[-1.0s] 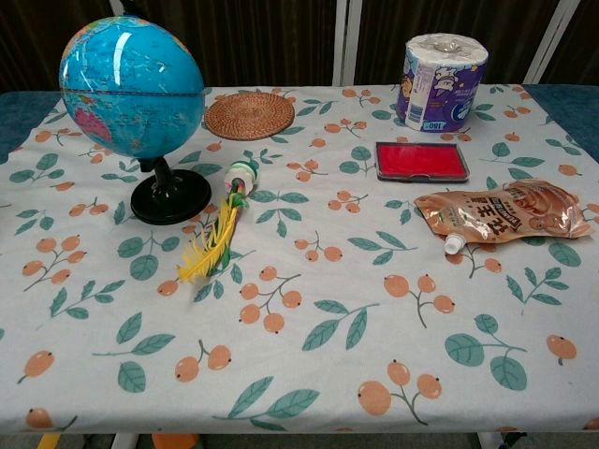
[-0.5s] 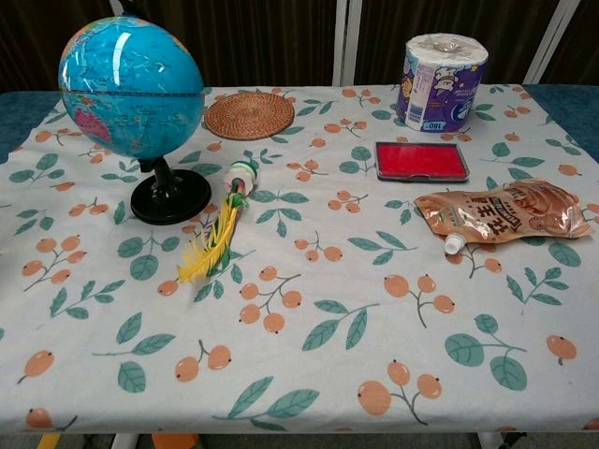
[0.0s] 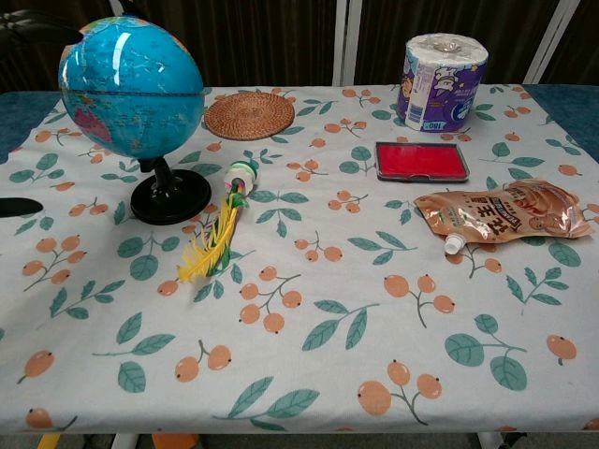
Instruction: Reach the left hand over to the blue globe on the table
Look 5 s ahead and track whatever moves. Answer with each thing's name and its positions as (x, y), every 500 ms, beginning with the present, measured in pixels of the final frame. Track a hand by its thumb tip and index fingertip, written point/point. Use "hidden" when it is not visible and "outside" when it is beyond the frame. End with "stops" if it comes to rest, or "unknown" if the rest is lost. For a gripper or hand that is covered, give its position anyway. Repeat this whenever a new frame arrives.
left robot hand: (42, 207)/(82, 37) (81, 208)/(124, 52) (62, 206)/(99, 55) (28, 206)/(58, 62) outside (74, 201)/(113, 44) (68, 201)/(104, 47) (32, 197)/(58, 56) outside (48, 182)/(75, 11) (72, 199)/(107, 48)

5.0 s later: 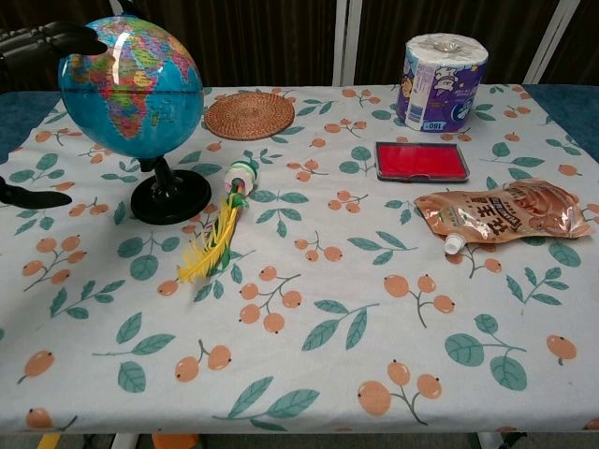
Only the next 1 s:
left robot hand: (72, 199)/(107, 48) (40, 202)/(62, 56) outside

